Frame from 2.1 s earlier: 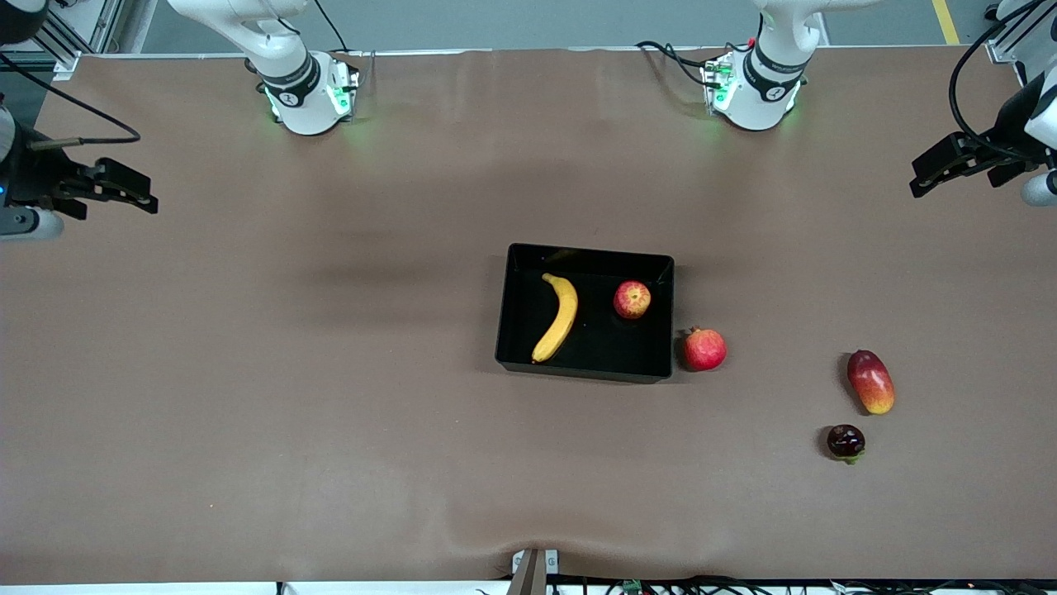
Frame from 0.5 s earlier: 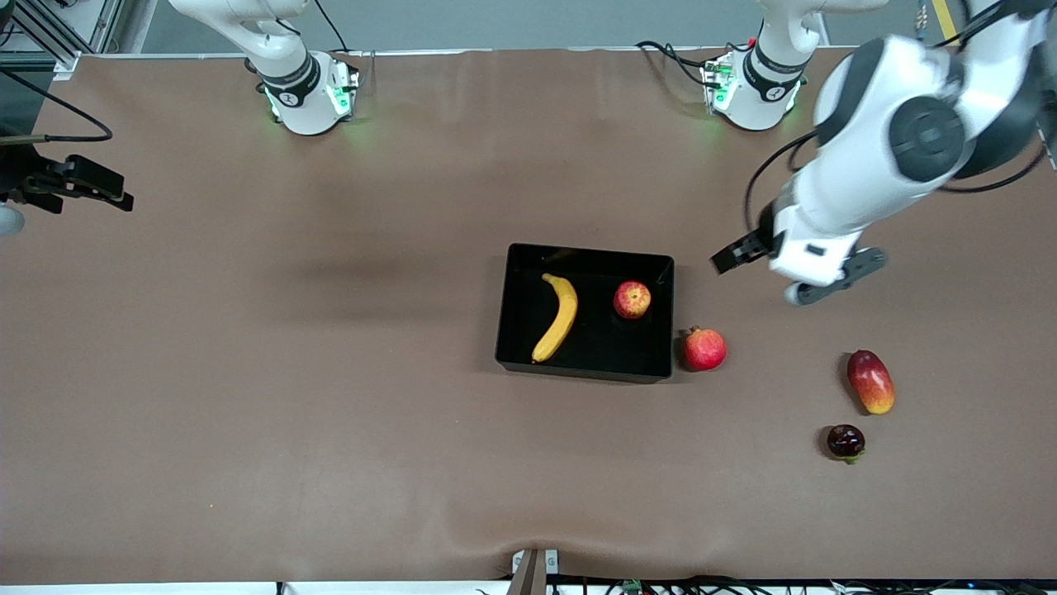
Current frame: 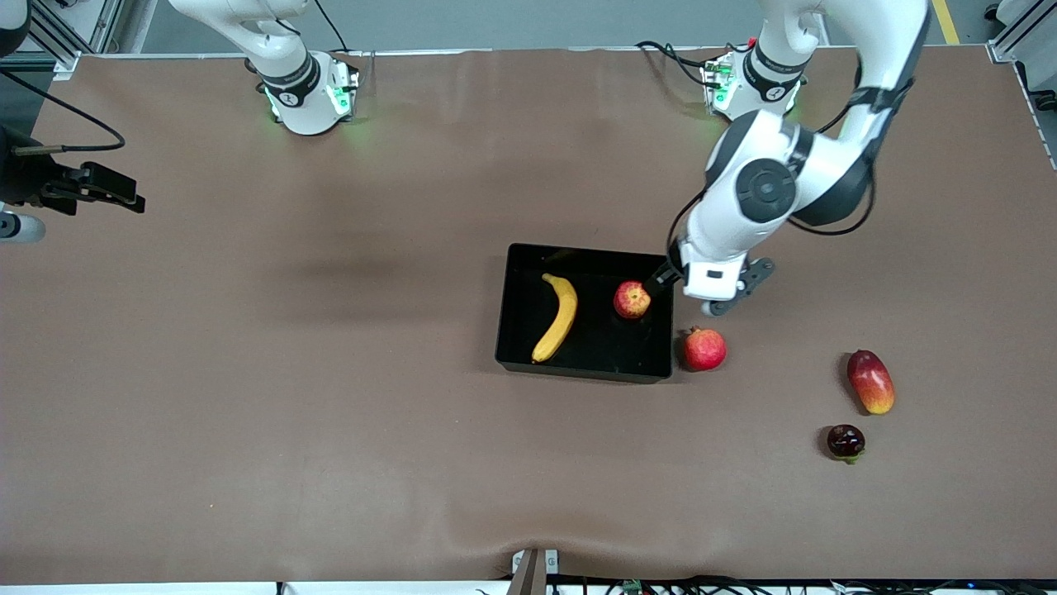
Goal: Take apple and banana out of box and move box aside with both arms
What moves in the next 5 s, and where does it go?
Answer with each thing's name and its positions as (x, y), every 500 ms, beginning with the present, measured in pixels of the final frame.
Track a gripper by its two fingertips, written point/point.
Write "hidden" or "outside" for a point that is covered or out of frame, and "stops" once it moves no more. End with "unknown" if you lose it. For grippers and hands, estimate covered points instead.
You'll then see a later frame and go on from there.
red-yellow apple: (631, 299) (631, 299) (631, 299) (630, 303) (692, 317) (758, 331) (822, 346) (811, 353) (803, 367) (800, 376) (799, 378)
robot's left gripper: (653, 288)/(689, 258) (623, 306)/(654, 276) (614, 314)/(643, 284) (613, 318)/(635, 296) (669, 330)/(697, 304) (798, 339)/(828, 316) (810, 355)/(837, 335) (797, 362)/(822, 342) (790, 374)/(815, 355) (783, 387)/(809, 366) (776, 394)/(810, 369)
robot's right gripper: (79, 209)/(142, 207) (85, 204)/(147, 201) (77, 208)/(139, 207) (92, 199)/(152, 197) (101, 200)/(159, 198) (94, 200)/(153, 198) (73, 217)/(133, 217) (38, 225)/(91, 242) (97, 225)/(147, 250) (211, 256)/(263, 274) (253, 302)/(304, 319)

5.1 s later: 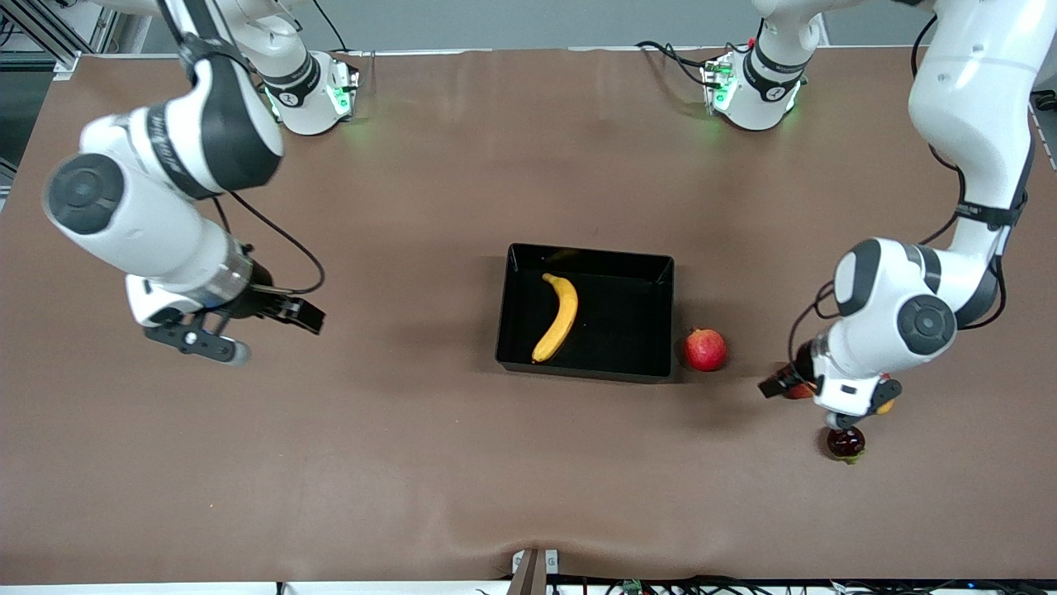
yellow banana: (560, 317) (560, 317) (560, 317) (560, 317) (560, 317) (560, 318) (560, 331) (561, 345) (565, 358) (665, 352) (733, 344)
black rectangular box: (585, 312) (585, 312) (585, 312) (585, 312) (585, 312) (585, 313) (585, 324) (586, 335) (586, 345) stops
robot's left gripper: (765, 388)/(802, 365) (711, 360)/(755, 342) (614, 328)/(657, 306) (574, 331)/(613, 310) (552, 335)/(589, 313) (542, 329)/(581, 312) (545, 326)/(576, 314) (549, 328)/(565, 322) (558, 365)/(576, 358) (632, 361)/(651, 354) (770, 333)/(789, 325)
robot's right gripper: (266, 313)/(317, 328) (318, 339)/(369, 348) (328, 361)/(381, 356) (324, 385)/(374, 373) (340, 391)/(387, 377) (364, 399)/(410, 385) (389, 399)/(433, 390) (399, 394)/(442, 386) (407, 380)/(450, 372) (421, 368)/(466, 356) (454, 367)/(499, 351)

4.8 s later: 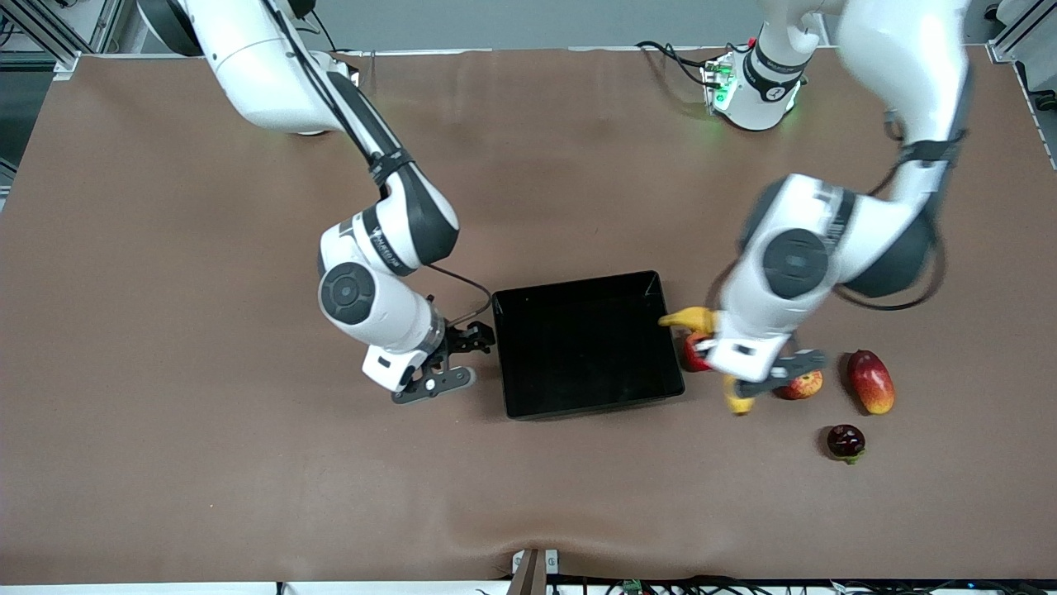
yellow banana: (718, 349) (750, 338) (781, 327) (807, 318) stops
black rectangular box: (586, 345) (583, 341) (579, 337) (568, 337) (474, 359) (320, 373) (236, 352) (217, 362) (223, 370) stops
robot's left gripper: (718, 352)/(737, 344) (793, 319)/(810, 310) (820, 318)/(835, 308) (800, 319)/(814, 310) (809, 344)/(847, 323) (853, 342)/(906, 319) (878, 294)/(945, 279) (899, 251)/(968, 240) (906, 204)/(976, 194) (894, 180)/(963, 171) (896, 183)/(964, 173)
robot's right gripper: (441, 363)/(486, 348) (472, 375)/(516, 359) (485, 375)/(509, 368) (494, 370)/(495, 370) (396, 383)/(398, 383) (226, 381)/(227, 381) (151, 366)/(152, 366) (147, 376)/(149, 376) (144, 378)/(154, 378) (101, 382)/(143, 381) (39, 373)/(91, 365)

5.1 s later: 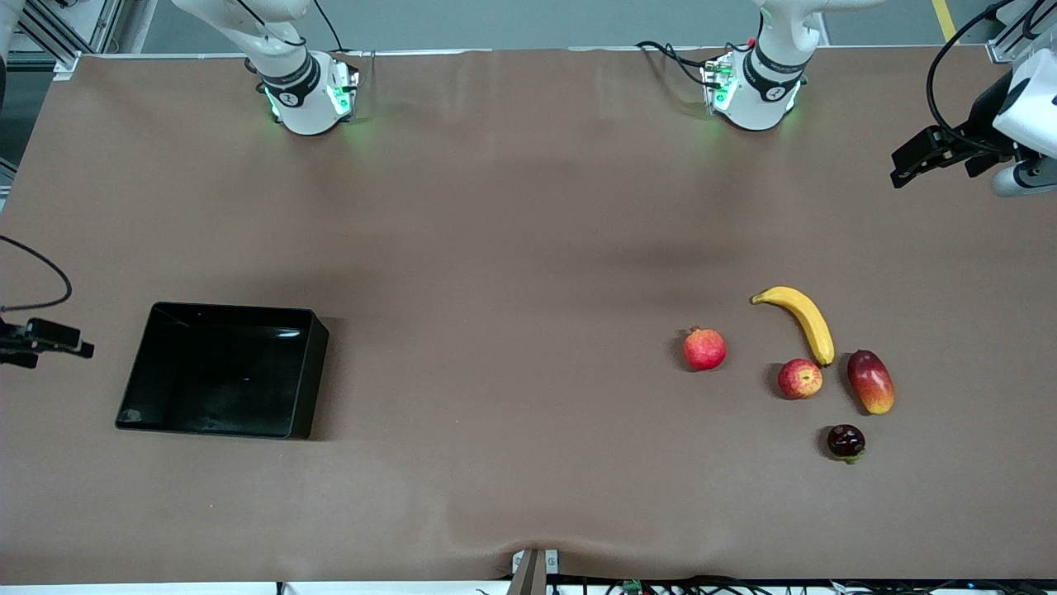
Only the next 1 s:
robot's right gripper: (38, 362)/(90, 353) (35, 309)/(92, 292) (38, 264)/(101, 251)

